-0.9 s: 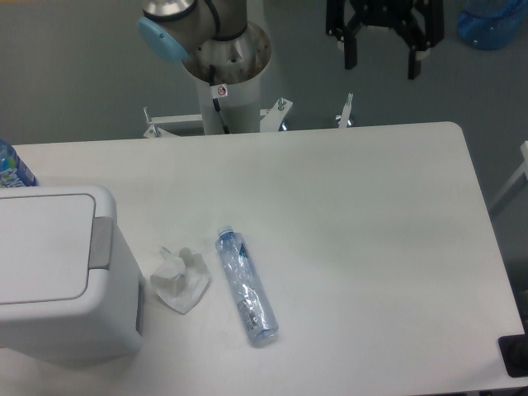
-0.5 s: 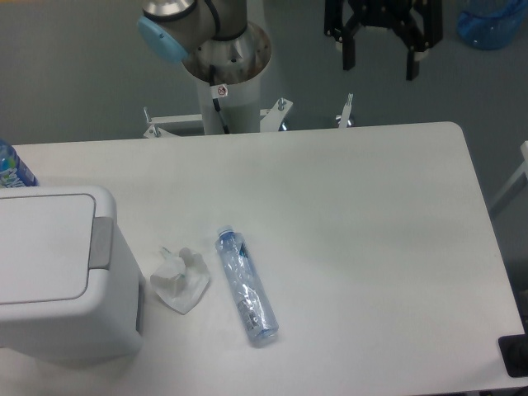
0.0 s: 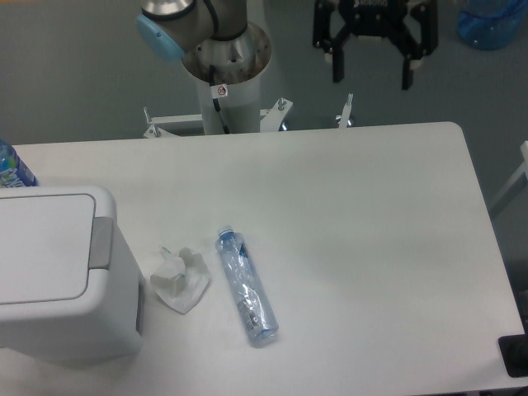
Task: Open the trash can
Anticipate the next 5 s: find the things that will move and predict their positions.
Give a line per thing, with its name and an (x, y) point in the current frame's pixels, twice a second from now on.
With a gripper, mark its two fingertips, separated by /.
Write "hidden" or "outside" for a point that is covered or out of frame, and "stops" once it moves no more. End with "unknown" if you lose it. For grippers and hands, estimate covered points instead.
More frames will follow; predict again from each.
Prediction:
white trash can lid: (43, 247) (43, 247) (43, 247) (43, 247) (43, 247) (43, 247) (43, 247) (43, 247) (43, 247) (36, 238) hidden
black two-finger gripper: (337, 82)/(406, 90) (296, 122)/(368, 128) (224, 151)/(295, 159) (152, 191)/(222, 204) (123, 225)/(194, 237) (109, 240)/(179, 251) (104, 244)/(174, 255) (103, 246)/(172, 257) (104, 247)/(173, 259) (105, 249)/(174, 260) (108, 247)/(179, 258)

